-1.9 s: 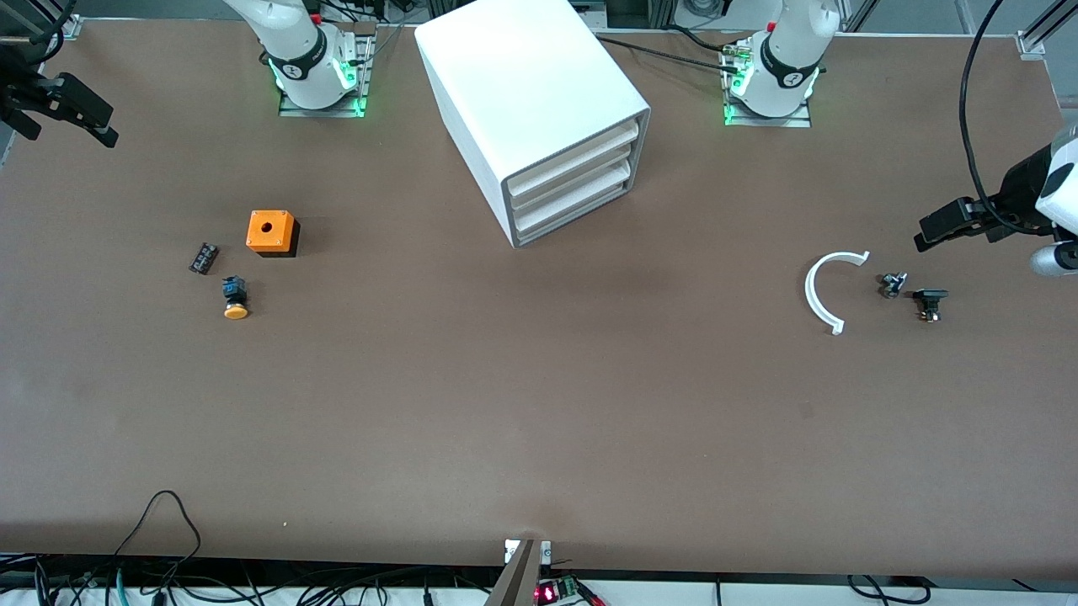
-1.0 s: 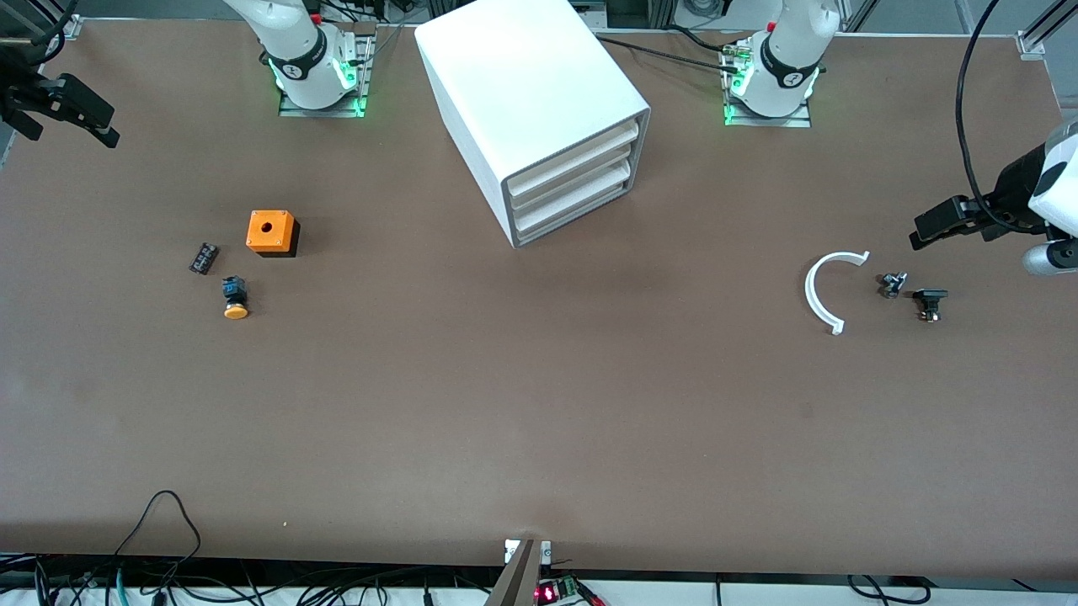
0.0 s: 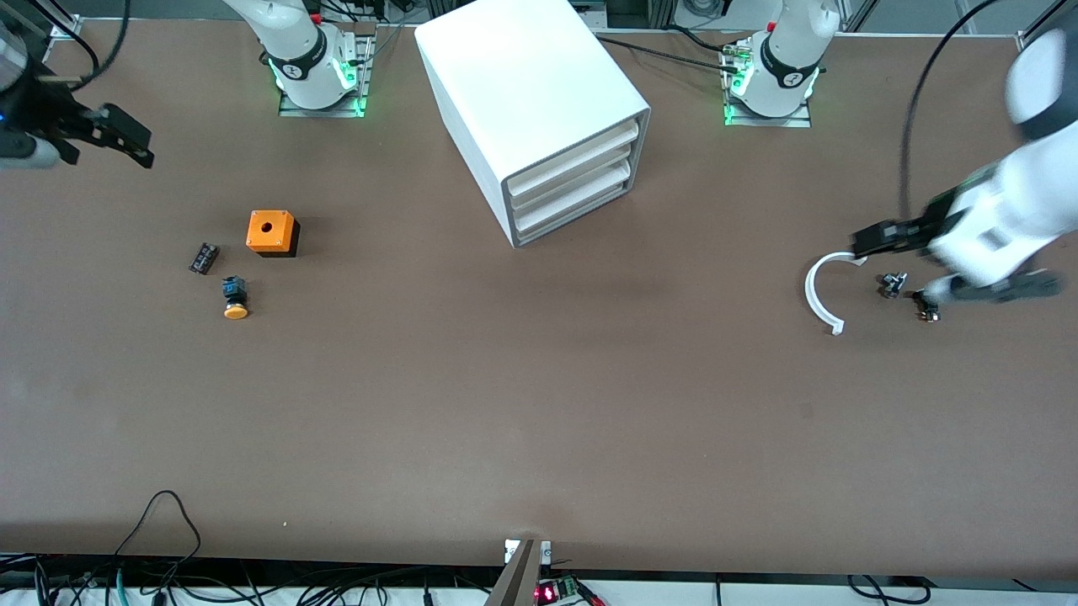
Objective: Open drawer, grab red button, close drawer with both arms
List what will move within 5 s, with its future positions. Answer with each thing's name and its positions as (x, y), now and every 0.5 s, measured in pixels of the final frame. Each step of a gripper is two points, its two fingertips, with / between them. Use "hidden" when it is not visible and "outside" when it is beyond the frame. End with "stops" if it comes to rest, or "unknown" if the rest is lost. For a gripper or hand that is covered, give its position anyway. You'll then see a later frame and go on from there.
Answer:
white drawer: (552, 135) (552, 135) (552, 135) (552, 135) (552, 135) (552, 135) (558, 144) (581, 183) (595, 212) (601, 222) (601, 222)
red push button: hidden hidden hidden hidden hidden hidden hidden (575, 189) (590, 218) (595, 228) (595, 229)
robot's left gripper: (856, 252)/(917, 249) (744, 257)/(794, 261) (677, 239)/(706, 250) (623, 194)/(643, 206) (601, 169)/(620, 185) (589, 158)/(607, 173) (586, 163)/(592, 168) (627, 223)/(629, 225) (641, 255)/(646, 259) (669, 288)/(692, 302) (704, 319)/(727, 328)
robot's right gripper: (79, 159)/(148, 163) (94, 174)/(161, 177) (95, 169)/(161, 172) (96, 168)/(162, 171) (108, 193)/(171, 196) (165, 218)/(224, 215) (233, 234)/(292, 221) (322, 238)/(377, 214) (425, 229)/(468, 190) (518, 229)/(548, 184) (566, 220)/(584, 174)

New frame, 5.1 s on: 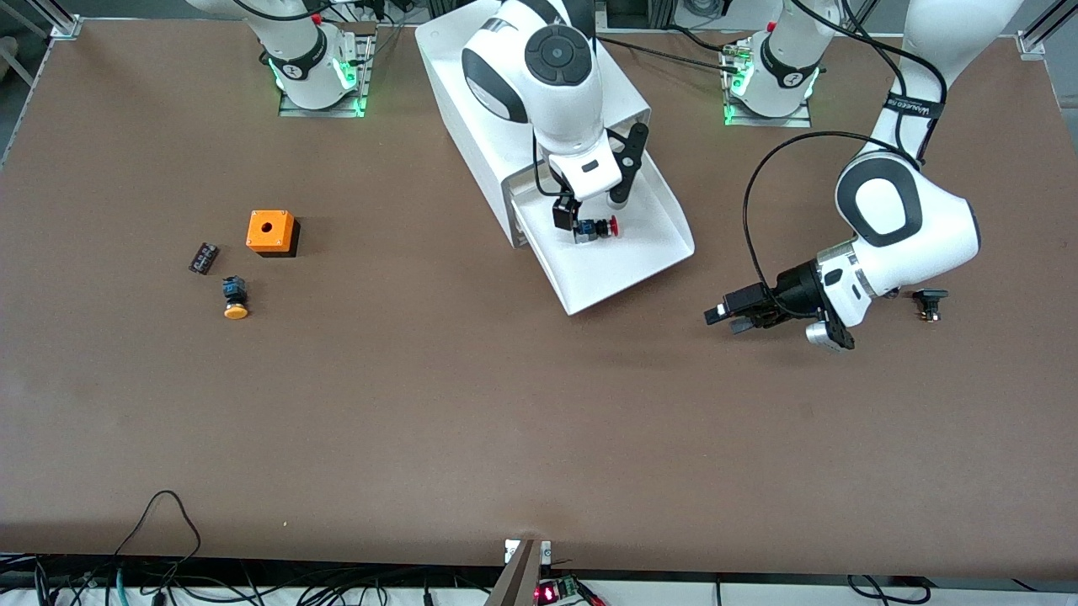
red push button: (595, 229) (595, 229) (596, 229) (599, 228) (604, 227) (608, 226) (605, 238) (525, 301) (428, 312) (366, 314) (319, 313)
robot's left gripper: (707, 321)/(730, 330) (785, 326)/(820, 343) (852, 326)/(899, 348) (896, 285)/(956, 299) (913, 259)/(979, 260) (924, 255)/(993, 255) (923, 256)/(992, 255) (879, 281)/(943, 276) (776, 311)/(829, 298) (699, 320)/(741, 301) (655, 302)/(694, 282)
robot's right gripper: (571, 225)/(588, 179) (579, 245)/(591, 200) (579, 247)/(588, 203) (583, 247)/(589, 211) (583, 243)/(586, 221) (599, 236)/(601, 220) (595, 248)/(600, 231) (510, 306)/(523, 290) (425, 308)/(444, 298) (320, 305)/(339, 302) (300, 302)/(317, 300)

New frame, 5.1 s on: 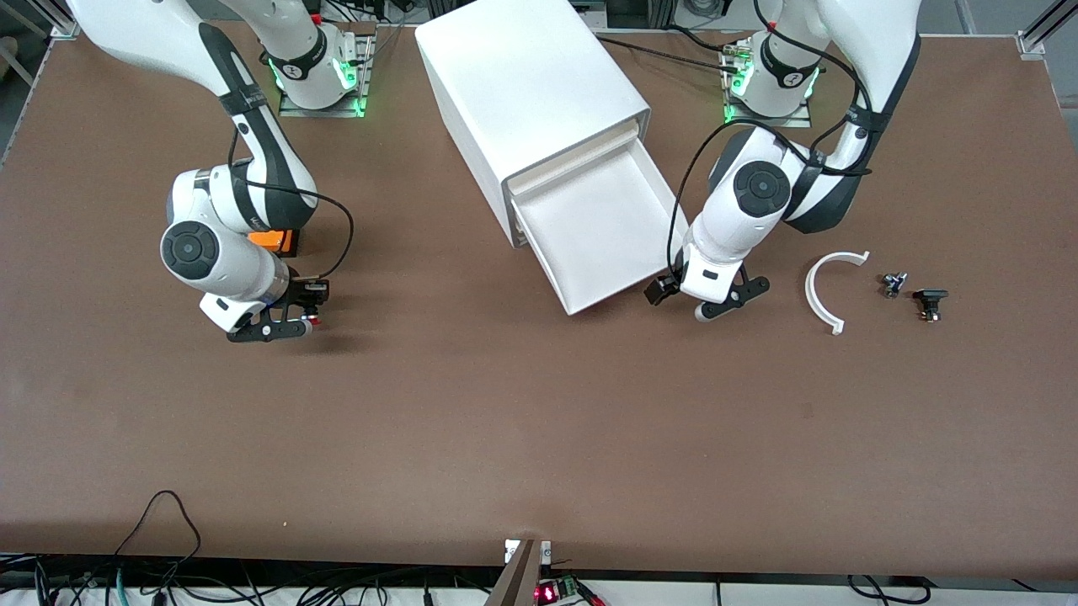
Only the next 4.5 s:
white drawer: (601, 222) (586, 194) (561, 150) (552, 135) stops
robot's left gripper: (654, 300)/(694, 281) (616, 267)/(656, 252) (585, 219)/(627, 210) (572, 202)/(614, 189) (588, 231)/(627, 214) (689, 287)/(730, 266) (816, 268)/(870, 264) (896, 232)/(964, 238) (926, 225)/(996, 234) (924, 221)/(994, 230)
robot's right gripper: (300, 302)/(316, 300) (291, 307)/(307, 305) (285, 302)/(303, 300) (265, 305)/(304, 304) (215, 288)/(266, 291) (151, 260)/(213, 265) (74, 214)/(141, 226) (33, 167)/(100, 184) stops

